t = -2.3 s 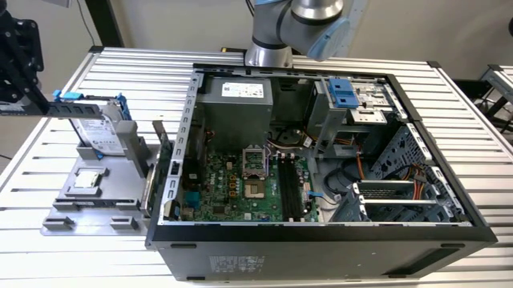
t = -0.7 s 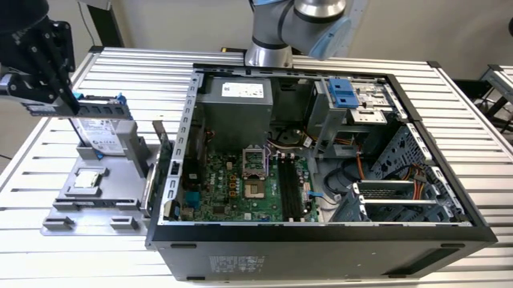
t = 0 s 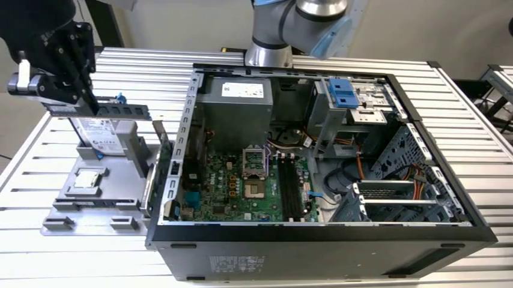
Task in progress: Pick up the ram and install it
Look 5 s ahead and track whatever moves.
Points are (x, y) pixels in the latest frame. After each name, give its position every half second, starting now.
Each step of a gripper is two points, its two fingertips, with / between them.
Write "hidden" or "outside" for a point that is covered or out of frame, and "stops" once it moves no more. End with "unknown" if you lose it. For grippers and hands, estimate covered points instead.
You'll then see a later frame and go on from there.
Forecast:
RAM stick: (97, 110) (109, 110) (121, 110) (132, 110) (144, 110) (158, 111) (175, 111) (191, 111) (208, 111) (225, 111) (242, 112)
gripper: (89, 116)/(89, 116) (102, 116)/(102, 116) (112, 116)/(112, 116) (125, 116)/(125, 116) (138, 116)/(138, 116) (152, 116)/(152, 116) (167, 116)/(167, 116) (183, 116)/(183, 116) (199, 116)/(199, 116) (216, 116)/(216, 116) (233, 116)/(233, 116)

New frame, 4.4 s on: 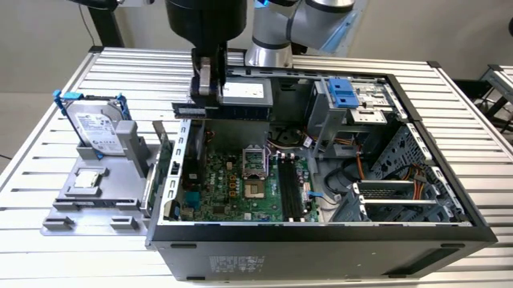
RAM stick: (222, 111) (239, 112) (255, 112) (271, 113) (286, 113) (302, 113) (312, 114) (318, 114) (323, 113) (328, 112) (328, 109)
gripper: (213, 116)/(213, 116) (230, 116)/(230, 116) (246, 116)/(246, 116) (262, 116)/(262, 116) (278, 116)/(278, 116) (294, 116)/(294, 116) (303, 116)/(303, 116) (307, 117)/(307, 117) (312, 116)/(312, 116) (318, 115)/(318, 115) (321, 114)/(321, 114)

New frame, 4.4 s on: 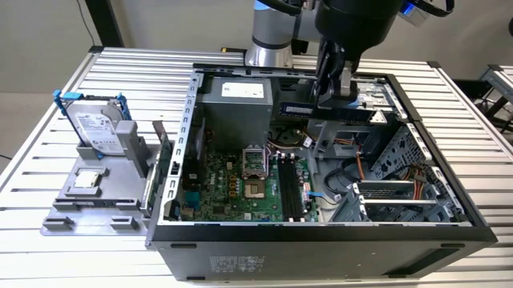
RAM stick: (328, 113) (328, 110) (327, 107) (327, 104) (327, 102) stops
gripper: (317, 115)/(317, 115) (321, 114)/(321, 114) (321, 114)/(321, 114) (320, 110)/(320, 110) (318, 102)/(318, 102) stops

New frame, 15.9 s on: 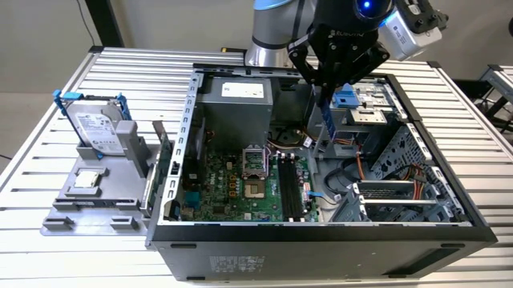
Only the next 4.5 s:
RAM stick: (325, 106) (326, 106) (331, 107) (337, 108) (337, 108) (337, 109) (337, 111) (336, 112) stops
gripper: (322, 104)/(322, 104) (322, 103)/(322, 103) (326, 103)/(326, 103) (333, 104)/(333, 104) (335, 105)/(335, 105) (335, 105)/(335, 105) (334, 106)/(334, 106) (333, 109)/(333, 109) stops

